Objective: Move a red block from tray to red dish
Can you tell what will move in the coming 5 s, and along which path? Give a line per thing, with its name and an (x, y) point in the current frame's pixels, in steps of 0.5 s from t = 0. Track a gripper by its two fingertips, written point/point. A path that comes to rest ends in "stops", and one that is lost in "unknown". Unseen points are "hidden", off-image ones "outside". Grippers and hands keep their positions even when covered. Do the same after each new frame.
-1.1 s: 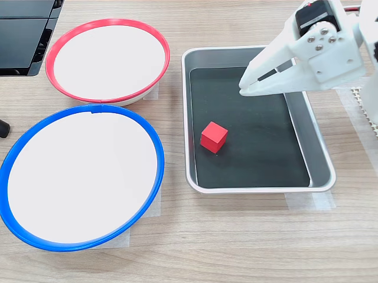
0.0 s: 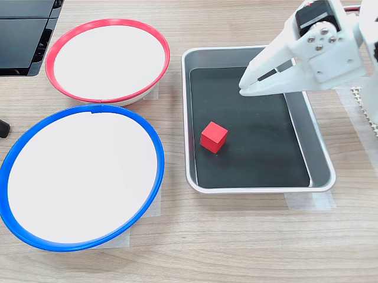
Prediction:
red block: (214, 137) (214, 137) (214, 137) (216, 135) (193, 95) (150, 32) (124, 55) (104, 74) (96, 79) stops
white robot gripper: (240, 87)/(240, 93) (264, 96)/(266, 101) (226, 115)/(241, 106) (211, 137)/(225, 119) (185, 103)/(202, 89) (136, 34)/(164, 27) (112, 54)/(139, 52) (152, 60)/(163, 63) (189, 65)/(191, 71) (215, 75)/(216, 82) (240, 85)/(241, 93)

